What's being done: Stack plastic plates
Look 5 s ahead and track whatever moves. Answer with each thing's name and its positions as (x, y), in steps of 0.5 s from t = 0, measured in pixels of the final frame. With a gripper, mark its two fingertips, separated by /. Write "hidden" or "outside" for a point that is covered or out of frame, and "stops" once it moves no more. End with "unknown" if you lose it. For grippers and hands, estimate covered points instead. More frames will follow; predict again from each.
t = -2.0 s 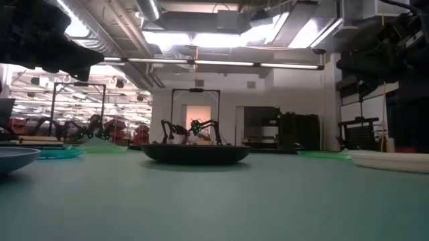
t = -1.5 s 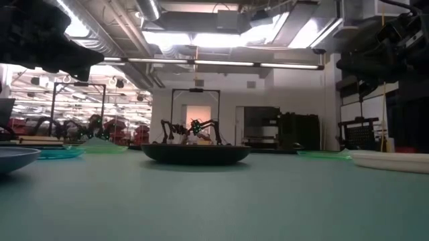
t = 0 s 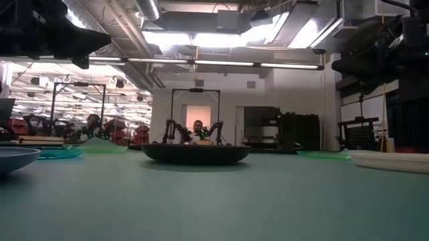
left gripper: (111, 39)/(107, 37) (121, 46)/(117, 44) (130, 53)/(127, 51) (140, 55)/(136, 53) (156, 52)/(152, 50) (184, 55)/(180, 53) (204, 63)/(200, 62) (132, 110)/(129, 106) (28, 122)/(48, 133) (17, 136)/(30, 141) (6, 150)/(13, 150)
right gripper: (332, 66)/(334, 64) (331, 65)/(334, 63) (330, 63)/(333, 61) (330, 63)/(332, 61) (329, 66)/(332, 64) (329, 70)/(332, 68) (329, 70)/(332, 68) (332, 71)/(334, 69) (328, 90)/(331, 88) stops

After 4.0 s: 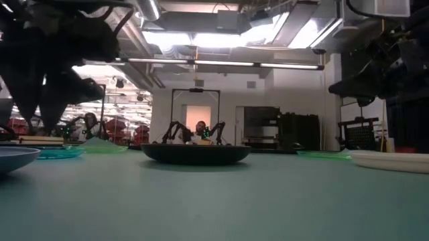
blue plastic plate: (8, 161) (9, 161) (10, 161) (32, 167) (90, 168) (158, 169) (199, 189) (204, 199) stops
left gripper: (28, 122)/(48, 133) (17, 136)/(30, 141) (6, 150)/(13, 150) (31, 149)/(37, 145) (86, 135)/(85, 132) (136, 126)/(124, 127) (145, 142)/(130, 140) (148, 134)/(127, 126) (161, 95)/(155, 88) (169, 89)/(165, 75) (168, 88)/(164, 72)
right gripper: (328, 90)/(331, 88) (328, 91)/(330, 89) (327, 91)/(329, 89) (326, 91)/(329, 89) (326, 91)/(329, 89) (326, 90)/(329, 88) (327, 90)/(329, 88) (328, 83)/(331, 81) (333, 62)/(336, 59) (343, 62)/(346, 58) (384, 118)/(394, 113)

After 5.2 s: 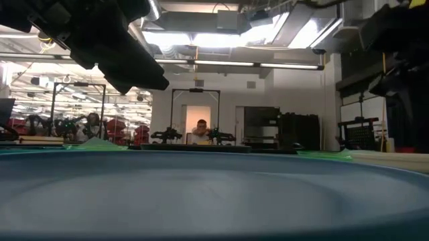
green plastic plate: hidden hidden hidden (426, 133) (388, 67) (312, 56) (255, 66) (222, 90) (204, 112) (203, 127) (202, 143)
left gripper: (167, 88)/(162, 72) (167, 89)/(162, 73) (167, 90)/(163, 74) (165, 86)/(160, 70) (154, 61)/(148, 47) (144, 47)/(138, 34) (142, 46)/(137, 32) (145, 48)/(139, 34) (148, 50)/(142, 36) (151, 51)/(144, 37) (153, 52)/(146, 37)
right gripper: (414, 139)/(426, 135) (424, 146)/(428, 141) outside outside (419, 84)/(424, 87) (376, 94)/(382, 98) (325, 102)/(333, 106) (296, 111)/(305, 115) (280, 114)/(292, 118) (276, 107)/(293, 112) (273, 100)/(294, 106)

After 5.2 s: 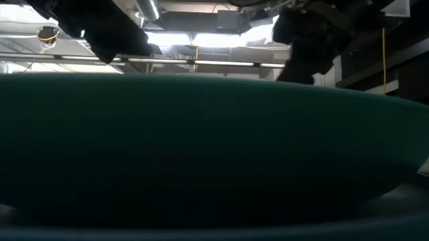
green plastic plate: (201, 149) (201, 149) (201, 149) (203, 145) (210, 127) (211, 124) stops
left gripper: (154, 52)/(147, 37) (145, 85)/(136, 76) (139, 116)/(128, 112) (144, 137)/(131, 134) outside outside outside outside outside outside outside
right gripper: (271, 97)/(295, 104) (307, 116)/(327, 120) (335, 131)/(352, 133) (335, 131)/(352, 133) outside outside outside outside outside outside outside

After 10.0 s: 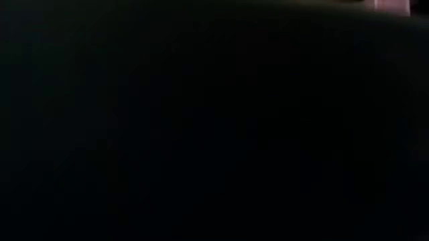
green plastic plate: (211, 124) (211, 124) (211, 124) (211, 124) (211, 124) (211, 124) (211, 124) (211, 124) (211, 124) (207, 130) (204, 135)

